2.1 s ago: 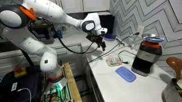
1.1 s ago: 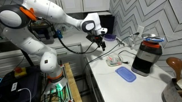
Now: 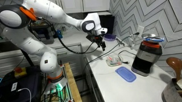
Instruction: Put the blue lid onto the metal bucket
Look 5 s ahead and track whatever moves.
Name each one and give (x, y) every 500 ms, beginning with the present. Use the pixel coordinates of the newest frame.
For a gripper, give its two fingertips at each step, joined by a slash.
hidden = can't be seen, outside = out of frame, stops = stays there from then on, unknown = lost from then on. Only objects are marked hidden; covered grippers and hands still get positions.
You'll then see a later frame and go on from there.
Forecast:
gripper: (104, 51)/(100, 48) (104, 51)/(100, 48) (104, 51)/(100, 48) (104, 51)/(100, 48) (104, 51)/(100, 48) (104, 51)/(100, 48) (104, 51)/(100, 48) (104, 51)/(100, 48) (104, 51)/(100, 48) (110, 57)/(107, 52) (112, 66)/(108, 59)

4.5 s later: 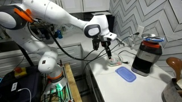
gripper: (110, 58)/(107, 53) (112, 67)/(107, 60) (113, 66)/(108, 59) (122, 79)/(116, 69) (130, 86)/(125, 75) (131, 86)/(126, 75) (133, 83)/(131, 79) (131, 85)/(130, 82) (133, 86)/(132, 82) (132, 84)/(131, 81) (131, 83)/(130, 81)

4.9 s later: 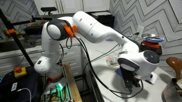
blue plastic lid: (126, 74) (126, 74) (125, 74) (124, 79) (122, 82) (118, 68) (117, 59) (118, 55) hidden hidden hidden
gripper: (131, 83)/(130, 80) (130, 83)/(129, 80) (130, 82)/(130, 82) (132, 82)/(132, 82) (129, 80)/(129, 80) (124, 67)/(124, 67) (125, 57)/(125, 57) (126, 56)/(126, 56) (137, 60)/(137, 60) (178, 73)/(178, 73) outside

